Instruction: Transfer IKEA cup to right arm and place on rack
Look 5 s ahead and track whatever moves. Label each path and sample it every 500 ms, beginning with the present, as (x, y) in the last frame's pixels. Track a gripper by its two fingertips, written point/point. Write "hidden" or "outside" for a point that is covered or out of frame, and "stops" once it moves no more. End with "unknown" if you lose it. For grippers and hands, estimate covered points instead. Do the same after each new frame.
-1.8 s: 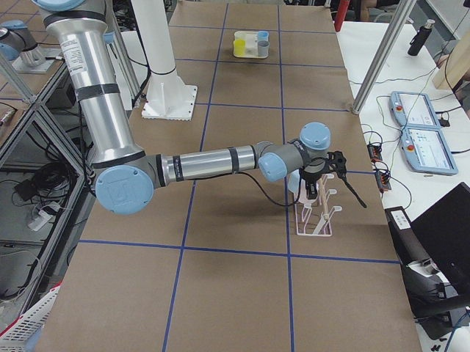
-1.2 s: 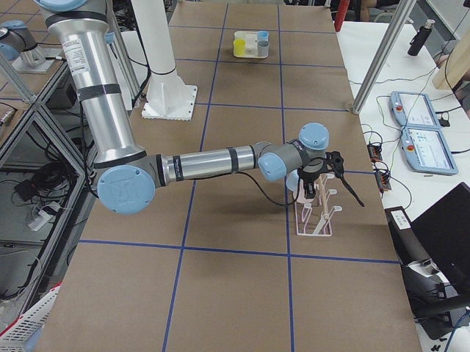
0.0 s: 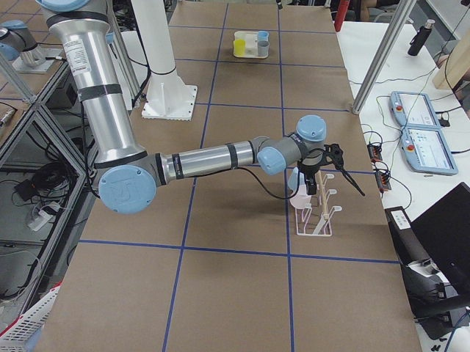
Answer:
light blue cup: (263, 37) (263, 37) (263, 37) (263, 37) (263, 37) (265, 34) (271, 22) (272, 17) (263, 28) (252, 30) (239, 29)
robot's left gripper: (280, 6)/(281, 9) (266, 13)/(267, 19) (262, 22)/(261, 28) (261, 28)/(261, 33) (261, 32)/(260, 36) (260, 36)/(260, 37) (269, 17)/(269, 17) (273, 11)/(273, 11) (262, 25)/(262, 25) (249, 38)/(249, 38) (234, 38)/(235, 37)
robot's right gripper: (305, 172)/(309, 193) (304, 170)/(309, 190) (304, 170)/(308, 190) (300, 162)/(305, 183) (288, 143)/(292, 164) (280, 131)/(281, 152) (275, 126)/(276, 146) (272, 113)/(272, 133) (265, 92)/(262, 112) (253, 69)/(251, 91) (243, 53)/(242, 76)

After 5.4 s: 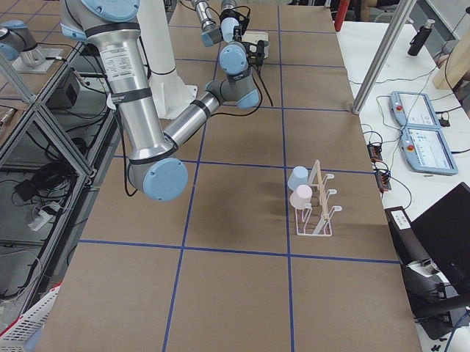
light blue cup: (229, 29) (230, 26) (231, 23) (230, 22) (229, 23) (227, 24) (227, 24) (227, 24) (235, 32) (245, 42) (254, 52)
robot's left gripper: (228, 36)/(228, 36) (229, 32)/(229, 31) (230, 29)/(230, 28) (228, 31)/(229, 31) (225, 33)/(226, 32) (224, 33)/(224, 33) (225, 35)/(225, 34) (224, 34)/(225, 34) (224, 34)/(225, 32) (226, 35)/(232, 18) (246, 36)/(252, 17)
robot's right gripper: (238, 35)/(237, 58) (233, 23)/(231, 45) (231, 19)/(228, 40) (231, 19)/(227, 40) (232, 18)/(229, 39) (232, 18)/(228, 39) (231, 18)/(227, 39) (231, 19)/(227, 38) (231, 20)/(227, 36) (231, 20)/(228, 36) (249, 41)/(248, 57)

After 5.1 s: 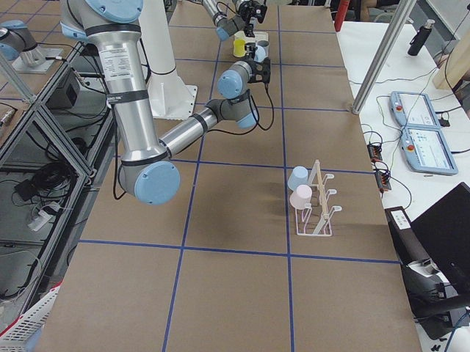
light blue cup: (257, 55) (272, 95) (286, 135) (301, 175) (305, 193) (307, 206) (306, 205) (306, 205) (305, 207) (303, 210) (303, 211)
robot's left gripper: (254, 35)/(260, 17) (280, 25)/(284, 13) (291, 19)/(294, 14) (295, 10)/(296, 12) stops
robot's right gripper: (256, 49)/(256, 65) (286, 81)/(288, 98) (305, 119)/(308, 137) (303, 162)/(308, 179) (304, 188)/(309, 205) (309, 195)/(314, 213) (307, 195)/(312, 212) (306, 194)/(311, 211) (306, 198)/(311, 214) stops

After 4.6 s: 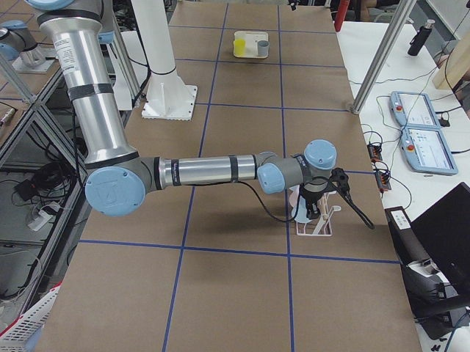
cream white cup: (240, 37) (240, 37) (240, 37) (240, 37) (240, 37) (240, 37) (240, 37) (240, 37) (241, 35) (244, 30) (246, 25)
robot's left gripper: (294, 7)/(294, 10) (294, 7)/(294, 10) (293, 6)/(292, 10) (281, 7)/(280, 13) (261, 14)/(261, 20) (250, 26)/(249, 32) (244, 26)/(242, 33) (241, 28)/(240, 35) (241, 32)/(240, 37) (241, 32)/(240, 33) (246, 21)/(246, 21)
robot's right gripper: (305, 199)/(309, 216) (304, 198)/(309, 215) (305, 192)/(311, 214) (302, 180)/(308, 202) (294, 169)/(298, 191) (292, 166)/(296, 188) (291, 166)/(295, 188) (291, 166)/(295, 188) (291, 166)/(294, 188) (291, 165)/(295, 187) (292, 162)/(295, 184)

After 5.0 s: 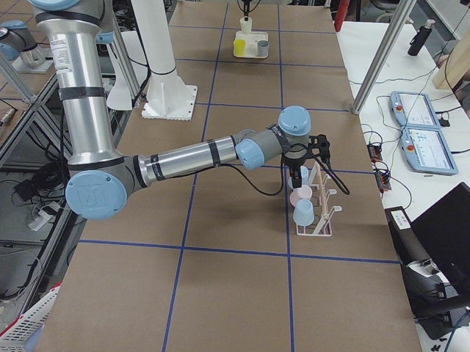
cream white cup: (246, 25) (252, 29) (258, 34) (258, 33) (254, 26) (250, 19) (245, 18) (241, 17) (237, 17) stops
robot's left gripper: (246, 21)/(246, 21) (255, 22)/(255, 22) (261, 26)/(261, 26) (256, 36)/(256, 36) (256, 33)/(256, 33) (246, 24)/(247, 23) (237, 24)/(237, 24) (233, 23)/(234, 22) stops
robot's right gripper: (292, 162)/(295, 184) (285, 142)/(287, 163) (279, 105)/(277, 125) (266, 65)/(261, 86) (247, 46)/(242, 67) (241, 31)/(236, 51) (240, 18)/(236, 39) (237, 15)/(233, 35) (236, 11)/(232, 31) stops

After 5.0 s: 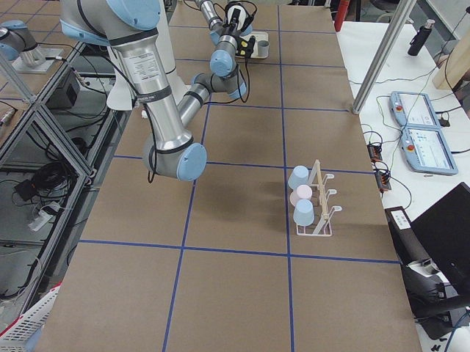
cream white cup: (236, 17) (235, 17) (235, 17) (240, 26) (251, 42) (262, 58) (282, 82) (308, 109) (338, 137) (346, 152) (344, 161)
robot's left gripper: (231, 23)/(232, 23) (231, 23)/(232, 23) (231, 23)/(232, 23) (232, 25)/(240, 14) (256, 24)/(262, 8) (274, 16)/(277, 7) (282, 12)/(284, 9) (287, 9)/(289, 11) stops
robot's right gripper: (238, 12)/(233, 31) (238, 12)/(233, 32) (238, 15)/(234, 29) (238, 14)/(234, 29) (247, 29)/(244, 43) (259, 51)/(257, 66) (282, 79)/(283, 95) (311, 99)/(313, 114) (342, 124)/(346, 139) (345, 149)/(350, 164) (344, 153)/(350, 167)

